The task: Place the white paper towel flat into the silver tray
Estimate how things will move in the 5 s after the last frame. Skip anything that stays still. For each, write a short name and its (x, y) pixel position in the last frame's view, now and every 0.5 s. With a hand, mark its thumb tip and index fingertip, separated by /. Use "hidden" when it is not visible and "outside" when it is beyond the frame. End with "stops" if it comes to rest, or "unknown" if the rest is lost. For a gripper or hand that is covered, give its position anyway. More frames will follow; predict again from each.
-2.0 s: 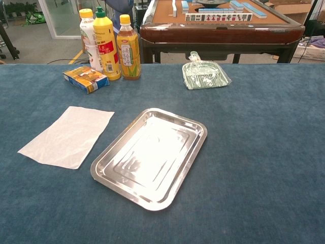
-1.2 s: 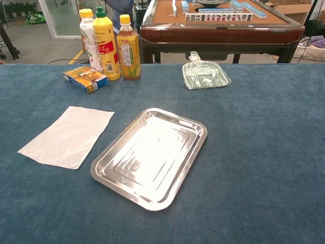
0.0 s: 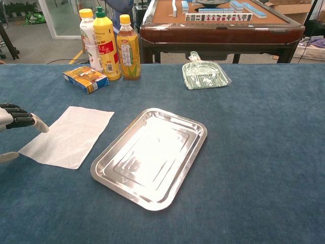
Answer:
white paper towel: (69, 137) (69, 137) (69, 137) (70, 136) (76, 131) (78, 111) (136, 105) (148, 142) (143, 147) (139, 146) (133, 137)
five-fingered robot hand: (18, 154)/(47, 131) (24, 157)/(50, 135) (30, 156)/(50, 138) (37, 150)/(45, 142) (40, 130)/(45, 132) (57, 96)/(64, 99) (109, 81)/(117, 84) (127, 110)/(135, 113) (104, 123)/(111, 129) (102, 123)/(108, 128) (101, 112)/(107, 115)

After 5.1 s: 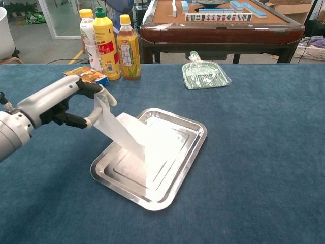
white paper towel: (132, 134) (145, 136) (149, 141) (149, 145) (147, 146) (145, 147) (146, 148) (146, 148) (146, 148) (145, 149) (145, 150)
five-fingered robot hand: (101, 109)/(107, 112) (120, 121)/(125, 122) (120, 131)/(127, 131) (110, 137)/(123, 135) (102, 142)/(119, 130) (94, 130)/(114, 104) (103, 112)/(117, 91) (120, 123)/(129, 114) (132, 130)/(138, 121) (142, 129)/(145, 120) (149, 133)/(151, 124)

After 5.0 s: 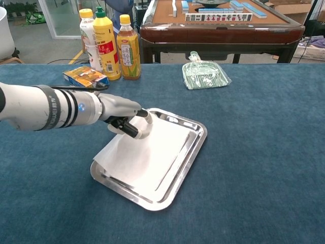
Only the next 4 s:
white paper towel: (145, 150) (148, 156) stops
five-fingered robot hand: (149, 133)/(151, 124) (153, 139)/(155, 130) (155, 139)/(158, 130) (154, 133)/(156, 123) (129, 103)/(132, 91) (67, 76)/(74, 59) (24, 82)/(35, 59) outside outside

